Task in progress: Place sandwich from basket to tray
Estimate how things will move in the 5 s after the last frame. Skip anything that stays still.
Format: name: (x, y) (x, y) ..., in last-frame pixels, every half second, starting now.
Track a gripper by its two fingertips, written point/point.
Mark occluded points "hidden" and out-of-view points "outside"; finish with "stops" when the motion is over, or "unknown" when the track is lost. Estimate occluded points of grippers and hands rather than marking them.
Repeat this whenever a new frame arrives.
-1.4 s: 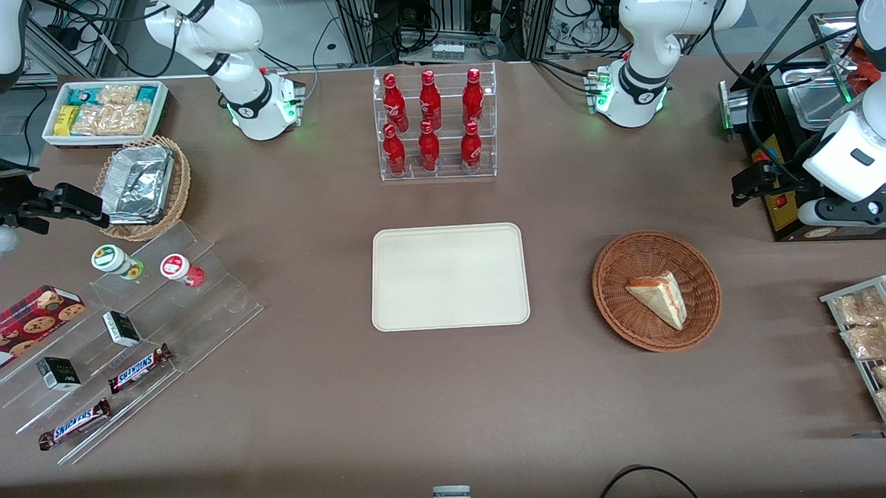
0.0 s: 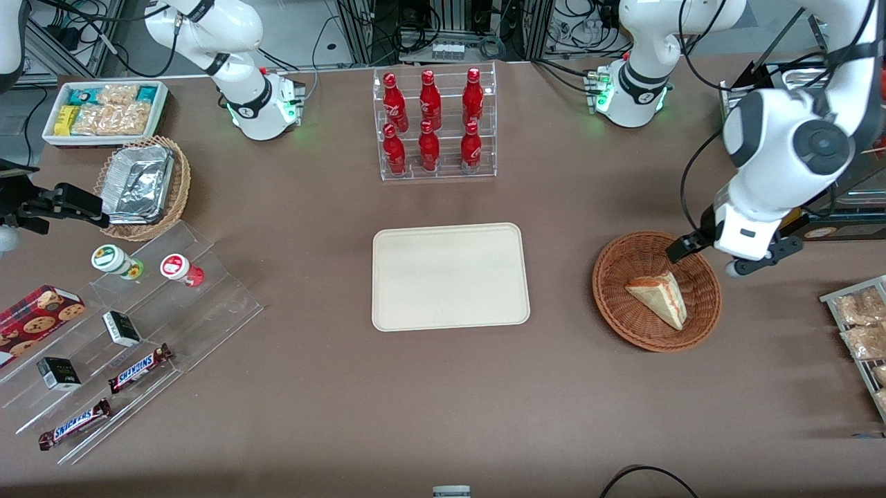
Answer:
triangular sandwich: (660, 297) (660, 297) (660, 297) (661, 297) (662, 296) (643, 281) (544, 282) (472, 274) (448, 270) stops
gripper: (673, 259)/(710, 242) (660, 281)/(690, 261) (654, 294)/(682, 274) (652, 298)/(677, 279) (662, 290)/(670, 284) (646, 269)/(652, 266) (534, 257)/(541, 256) (465, 249)/(471, 249) (445, 249)/(451, 250) (431, 249)/(448, 251) (429, 248)/(467, 249)

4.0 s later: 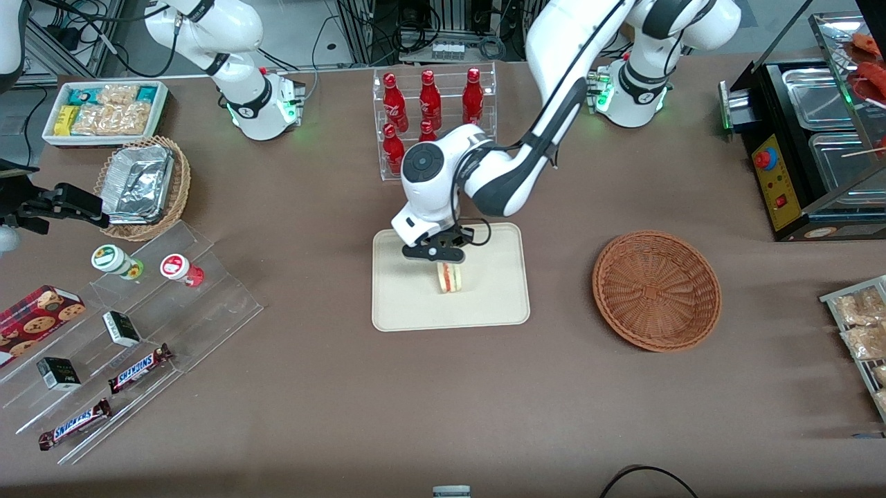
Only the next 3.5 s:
gripper: (445, 249)/(451, 250) (431, 249)/(448, 251) (429, 248)/(467, 249) (467, 247)/(511, 239) (555, 248)/(601, 230) (645, 218)/(695, 202) (701, 194)/(757, 186) (737, 188)/(793, 184)

